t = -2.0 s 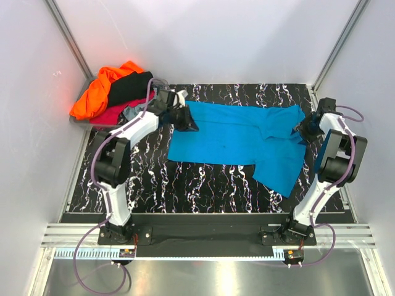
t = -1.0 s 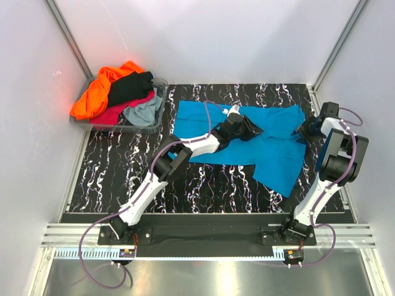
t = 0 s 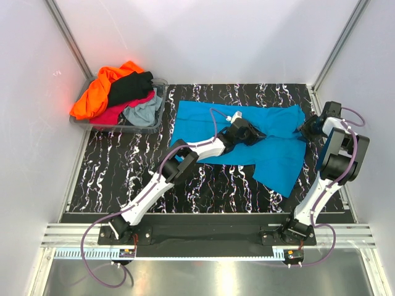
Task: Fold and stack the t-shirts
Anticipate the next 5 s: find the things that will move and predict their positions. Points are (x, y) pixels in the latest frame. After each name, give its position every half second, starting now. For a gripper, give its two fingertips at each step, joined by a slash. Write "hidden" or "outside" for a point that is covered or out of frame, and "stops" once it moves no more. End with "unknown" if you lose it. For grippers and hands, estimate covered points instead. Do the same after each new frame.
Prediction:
robot's left gripper: (263, 137)/(265, 135) (263, 137)/(263, 137) (256, 130)/(256, 129) (225, 118)/(228, 118) (197, 117)/(200, 116) (190, 114)/(194, 112) (176, 127)/(182, 125) (159, 166)/(166, 163) (164, 157)/(171, 153) (167, 152)/(168, 152) (169, 152)/(169, 152)
robot's right gripper: (294, 133)/(298, 138) (295, 137)/(295, 137) (293, 142)/(293, 142) (300, 127)/(307, 135) (288, 116)/(293, 120) (281, 101)/(287, 106) (287, 105)/(301, 115) (275, 152)/(289, 163) (280, 154)/(293, 167) (287, 170)/(297, 184) (289, 167)/(296, 175)

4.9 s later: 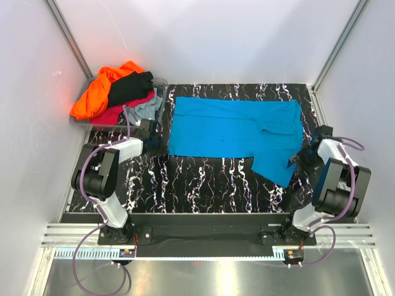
blue t-shirt: (242, 133) (242, 133) (241, 141) (239, 141) (237, 132) (237, 131) (237, 130) (238, 130) (237, 131) (232, 137) (224, 147)
robot's left gripper: (169, 151)/(169, 151) (168, 153)/(168, 153) (164, 160)/(164, 160) (165, 148)/(165, 148) (169, 129)/(169, 129) (167, 124)/(167, 124) (168, 124)/(169, 123) (169, 115)/(175, 114) (187, 140)/(192, 140) (184, 156)/(189, 156) (209, 190)/(214, 190)
robot's right gripper: (289, 168)/(296, 176) (293, 172)/(293, 172) (298, 174)/(298, 174) (306, 146)/(306, 146) (297, 128)/(297, 128) (296, 118)/(296, 118) (295, 117)/(295, 117) (291, 120)/(297, 126) (283, 141)/(290, 148) (283, 139)/(290, 146) (266, 116)/(274, 122)

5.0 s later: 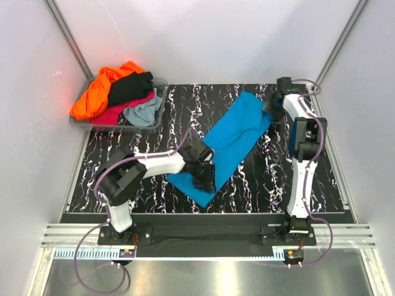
blue t-shirt: (223, 147) (218, 149) (218, 149) (221, 149) (220, 149) (219, 149) (219, 149) (219, 149) (219, 150) (218, 152) (217, 156)
robot's left gripper: (211, 192)/(216, 192) (220, 183)/(231, 183) (193, 181)/(206, 183) (201, 191)/(214, 191) (211, 192)/(224, 192) (186, 198)/(197, 197) (185, 203)/(197, 201) (191, 203)/(201, 200) (198, 202)/(199, 202) (195, 205)/(195, 205) (193, 212)/(193, 212)
robot's right gripper: (264, 115)/(271, 120) (251, 107)/(266, 112) (228, 112)/(246, 116) (216, 121)/(233, 121) (210, 120)/(227, 118) (233, 151)/(250, 154) (240, 193)/(252, 199) (238, 193)/(248, 198) (242, 196)/(243, 197) (244, 200)/(244, 200) (243, 207)/(243, 207)

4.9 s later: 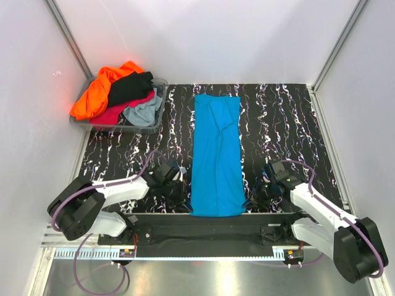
blue t-shirt: (217, 157) (217, 145) (217, 136) (218, 133) (218, 132) (218, 131) (218, 131) (220, 131) (221, 133) (222, 136) (226, 140)
robot's left gripper: (192, 211)/(192, 211) (199, 184)/(199, 184) (198, 145)/(198, 145) (198, 137)/(198, 137) (191, 129)/(197, 126) (201, 136)/(206, 135) (205, 138)/(208, 136) (199, 138)/(205, 136) (212, 164)/(215, 162) (203, 168)/(209, 166) (197, 175)/(202, 172)
robot's right gripper: (243, 207)/(243, 207) (240, 186)/(240, 186) (240, 142)/(240, 142) (240, 135)/(240, 135) (243, 125)/(245, 127) (240, 131)/(243, 133) (231, 131)/(231, 131) (243, 126)/(246, 130) (237, 157)/(237, 157) (242, 160)/(243, 160) (243, 168)/(247, 172)

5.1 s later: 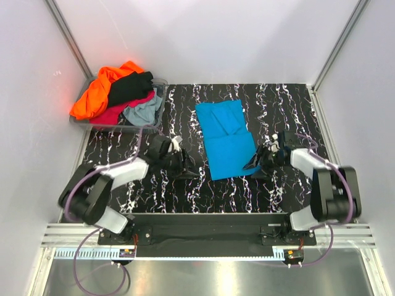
blue t-shirt: (227, 141) (227, 141) (227, 141) (227, 141) (227, 141) (227, 141) (222, 156) (219, 162) (218, 155) (218, 143) (217, 132)
robot's left gripper: (193, 177)/(199, 173) (211, 179)/(215, 173) (208, 181)/(211, 174) (212, 180)/(214, 173) (213, 177)/(214, 175) (212, 175)/(212, 175) (201, 187)/(201, 187) (194, 206)/(194, 206) (193, 146)/(193, 146) (196, 124)/(196, 124) (191, 110)/(194, 106)
robot's right gripper: (244, 169)/(252, 176) (253, 169)/(260, 179) (254, 169)/(258, 176) (254, 168)/(258, 176) (254, 165)/(257, 172) (256, 170)/(256, 170) (245, 182)/(245, 182) (248, 200)/(248, 200) (243, 151)/(243, 151) (238, 127)/(238, 127) (241, 101)/(247, 110)

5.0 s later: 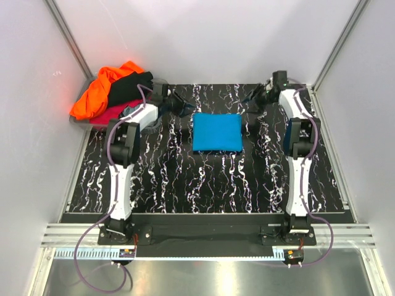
robot's left gripper: (192, 111)/(195, 106) (193, 105)/(196, 102) (206, 117)/(208, 114) (201, 111)/(204, 108) (202, 110)/(206, 107) (208, 141)/(210, 139) (202, 139)/(205, 137) (193, 141)/(197, 139) (179, 166)/(184, 165) (174, 174)/(179, 173) (171, 179)/(175, 178)
robot's right gripper: (240, 103)/(245, 111) (246, 110)/(249, 114) (226, 115)/(227, 117) (234, 107)/(235, 111) (242, 104)/(244, 108) (232, 141)/(233, 142) (231, 134)/(232, 135) (235, 137)/(241, 144) (238, 116)/(249, 123) (236, 118)/(243, 123) (237, 120)/(240, 122)

